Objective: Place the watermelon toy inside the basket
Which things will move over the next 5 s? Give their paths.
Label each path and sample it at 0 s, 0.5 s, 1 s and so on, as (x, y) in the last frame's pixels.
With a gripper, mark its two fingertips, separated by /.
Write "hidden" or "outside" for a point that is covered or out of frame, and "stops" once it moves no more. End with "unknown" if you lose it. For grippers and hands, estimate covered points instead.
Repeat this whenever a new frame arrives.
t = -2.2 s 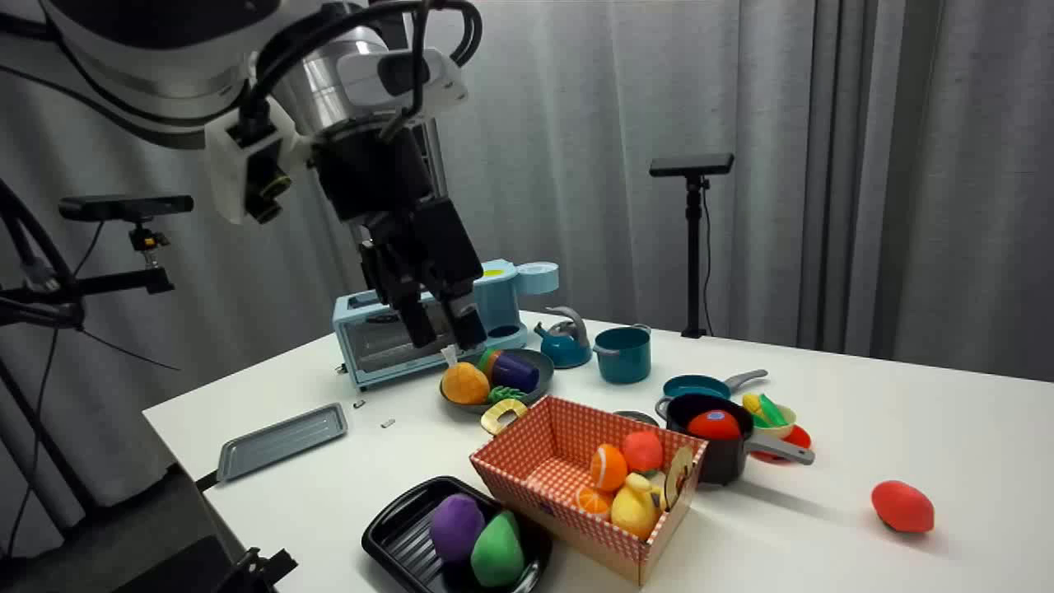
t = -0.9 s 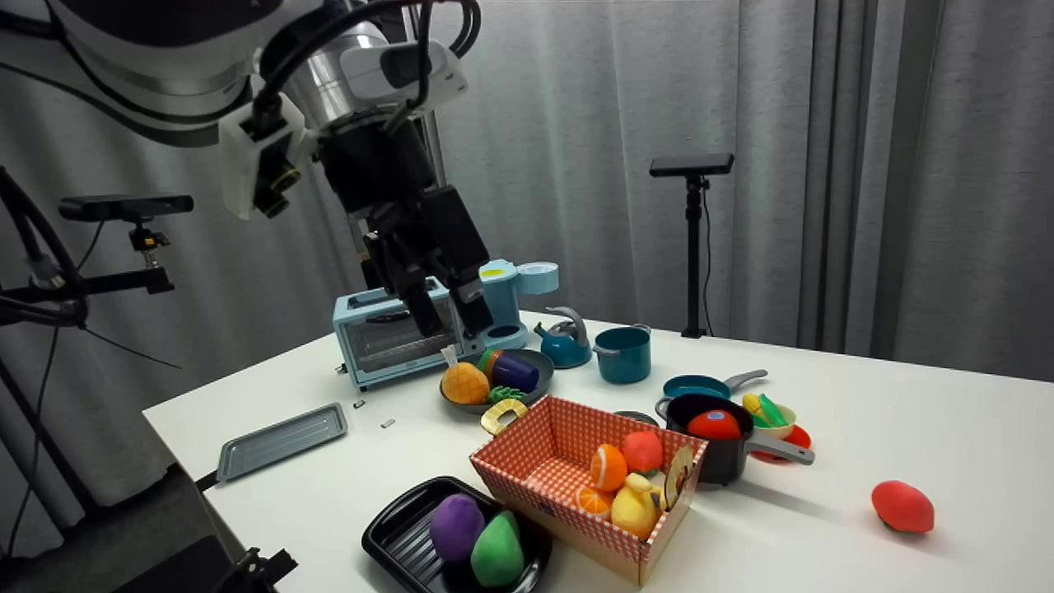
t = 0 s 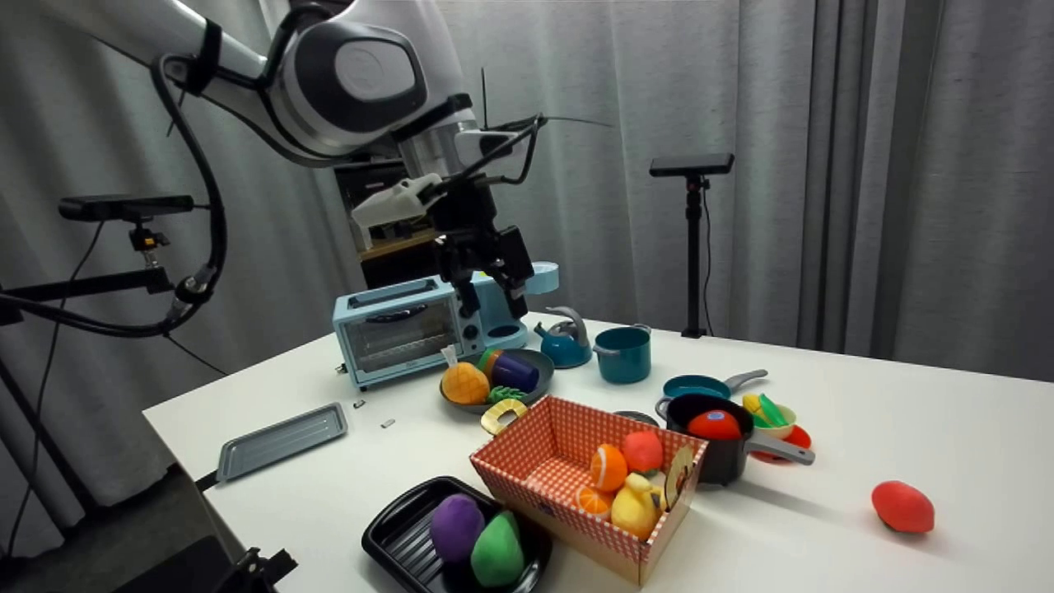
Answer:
gripper: (520, 315)/(477, 311) (532, 319)/(488, 315) (532, 329)/(489, 324) (531, 345)/(490, 338) (524, 354)/(485, 345) (536, 381)/(497, 371) (536, 399)/(497, 388) (531, 395)/(494, 384) (541, 401)/(504, 389) (544, 383)/(507, 373) (544, 386)/(507, 376)

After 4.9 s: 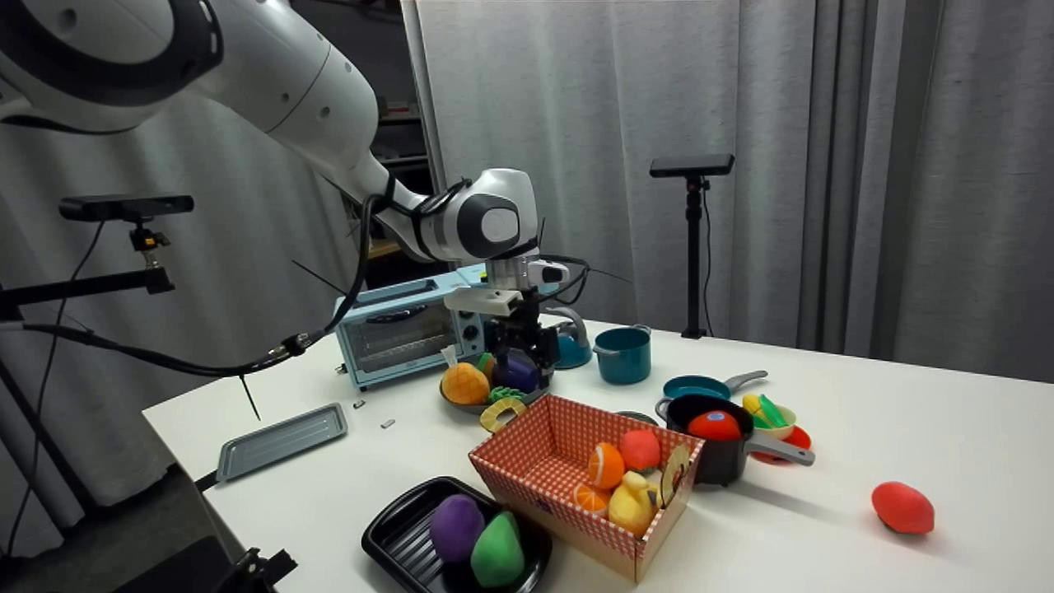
red checkered basket: (586, 479) (586, 479) (597, 482) (609, 485) (606, 483) (596, 479) (597, 481) (606, 489) stops
orange half toy: (604, 464) (604, 464) (617, 467) (630, 469) (622, 466) (606, 463) (607, 464) (616, 473) stops
orange half toy: (593, 499) (593, 499) (606, 501) (620, 504) (615, 501) (601, 497) (602, 499) (609, 511) stops
yellow banana toy: (632, 504) (632, 504) (650, 503) (668, 503) (663, 498) (647, 494) (649, 496) (659, 507) stops
red strawberry toy: (639, 450) (639, 450) (651, 451) (664, 453) (655, 449) (636, 445) (637, 446) (646, 456) stops
gripper: (543, 386)/(506, 376) (540, 397)/(503, 387) (547, 421)/(508, 414) (550, 422)/(524, 419) (546, 421)/(540, 420) (543, 407)/(537, 406) (548, 405)/(523, 401) (558, 411)/(519, 405) (549, 419)/(511, 412) (533, 440)/(505, 433) (541, 420)/(530, 418)

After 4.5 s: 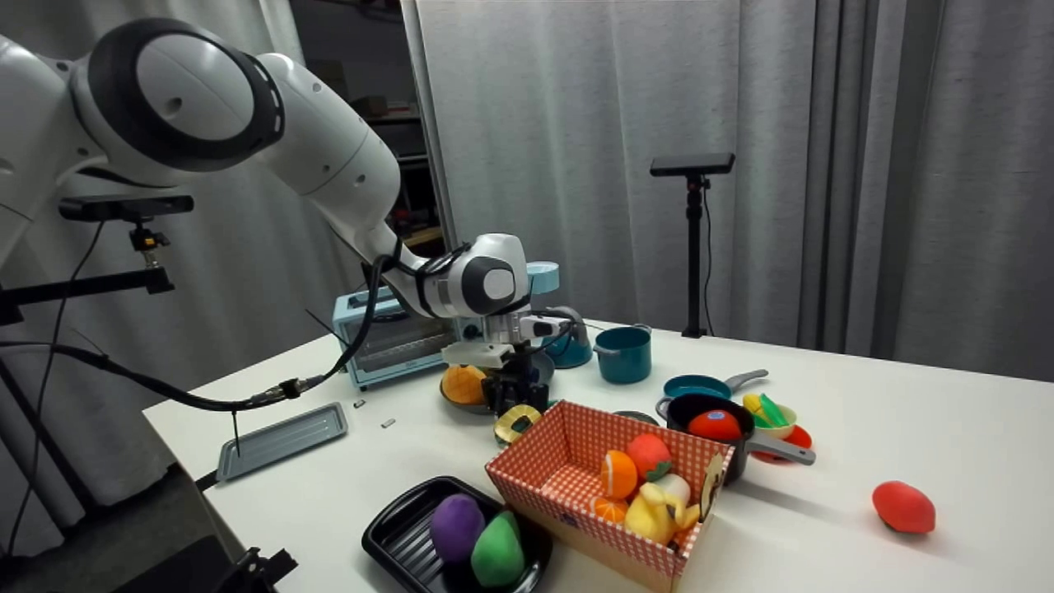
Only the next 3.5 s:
watermelon slice toy: hidden hidden (550, 354) (539, 374) (527, 396) (552, 414) (565, 421) (563, 440)
orange half toy: (618, 474) (618, 474) (618, 474) (618, 474) (618, 474) (618, 474) (618, 474) (596, 467)
yellow banana toy: (660, 509) (660, 509) (660, 509) (660, 509) (660, 509) (660, 509) (660, 509) (640, 503)
gripper: (533, 439)/(506, 433) (541, 418)/(531, 416) (546, 376)/(538, 375) (533, 360)/(525, 358) (501, 404)/(495, 400) (548, 454)/(542, 446) (555, 447)/(546, 439) (554, 427)/(529, 412)

